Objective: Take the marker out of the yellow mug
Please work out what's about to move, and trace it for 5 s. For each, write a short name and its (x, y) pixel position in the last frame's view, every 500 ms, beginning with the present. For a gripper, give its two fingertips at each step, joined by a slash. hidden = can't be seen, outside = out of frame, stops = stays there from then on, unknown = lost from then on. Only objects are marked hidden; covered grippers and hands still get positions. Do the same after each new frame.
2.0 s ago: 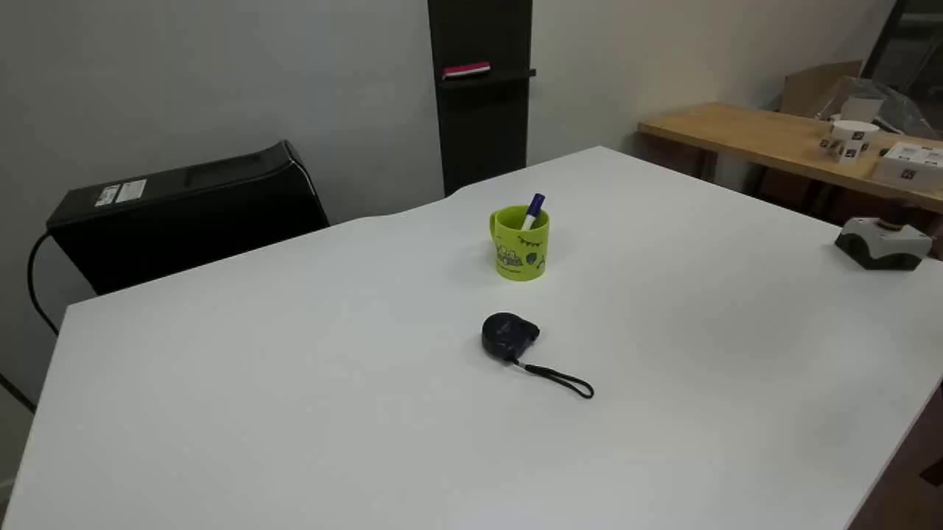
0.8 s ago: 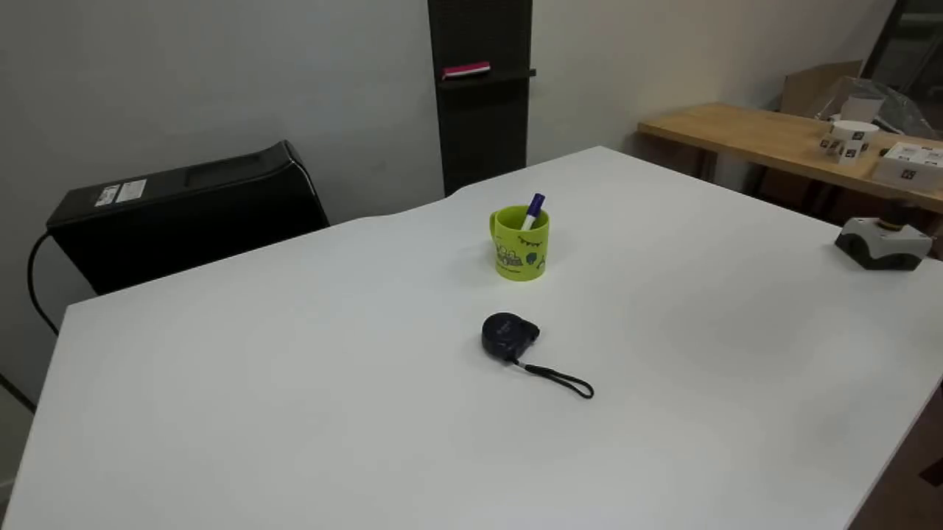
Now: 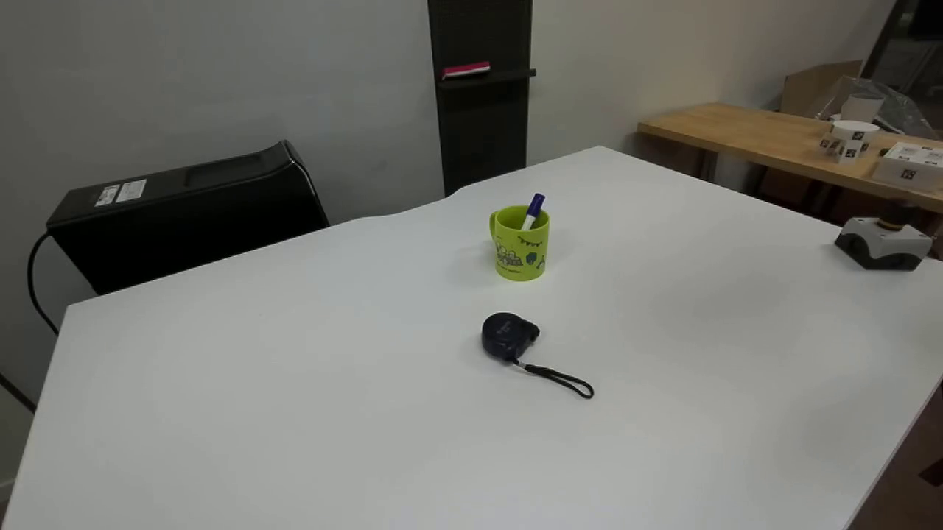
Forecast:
gripper: (928, 39)/(924, 36) (806, 67)/(784, 64) (728, 62)/(701, 60) (722, 61)/(695, 59) (716, 83)/(689, 82) (676, 167)/(649, 173) (623, 181)/(597, 192) (595, 182)/(569, 194) (589, 176)/(562, 189) (579, 180)/(553, 195) (567, 186)/(542, 202)

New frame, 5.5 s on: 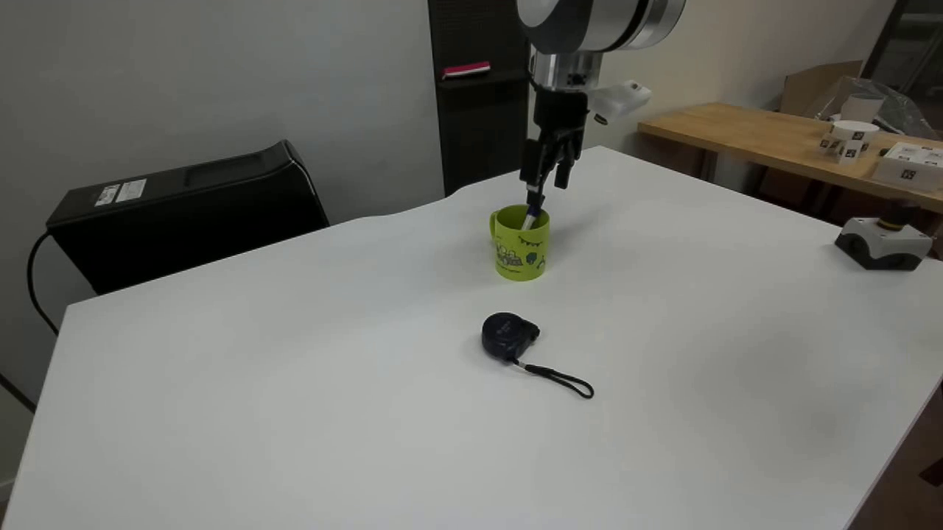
white marker with blue cap: (525, 230) (530, 229) (542, 225) (552, 219) (565, 200) (569, 172) (563, 168) (556, 164) (545, 162) (527, 153) (495, 178)
yellow-green printed mug: (519, 243) (525, 240) (541, 235) (551, 233) (558, 233) stops
gripper: (560, 189)/(535, 206) (549, 200)/(536, 210) (540, 201)/(534, 205) (544, 200)/(539, 204) (558, 173)/(552, 177) (559, 145)/(553, 148) (563, 144)/(557, 147) (561, 141)/(555, 144) (535, 138)/(531, 142) (520, 128)/(516, 133) (487, 157)/(483, 161)

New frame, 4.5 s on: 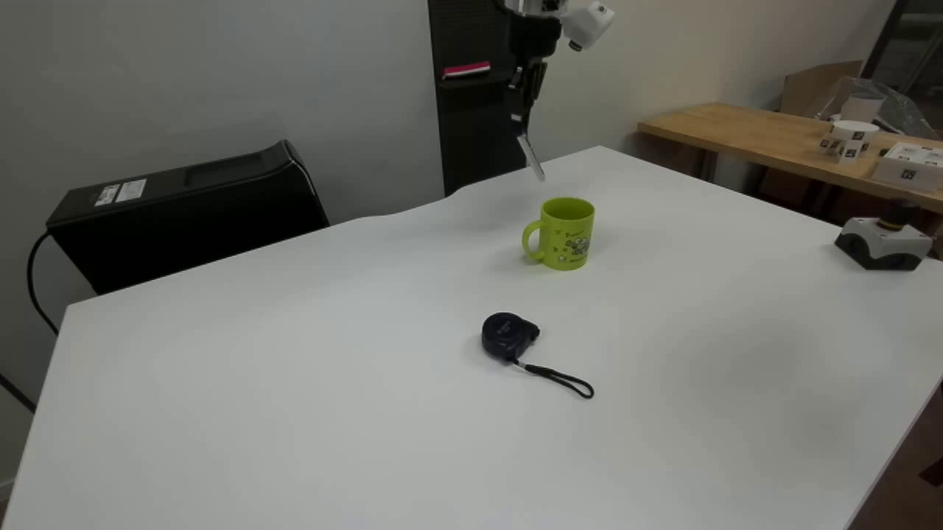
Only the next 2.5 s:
white marker with blue cap: (529, 152) (497, 176) (496, 204) (497, 230) stops
gripper: (521, 129)/(517, 133) (489, 153)/(485, 158) (497, 187)/(493, 192) (509, 181)/(498, 195) (531, 157)/(508, 180) (560, 117)/(523, 135)

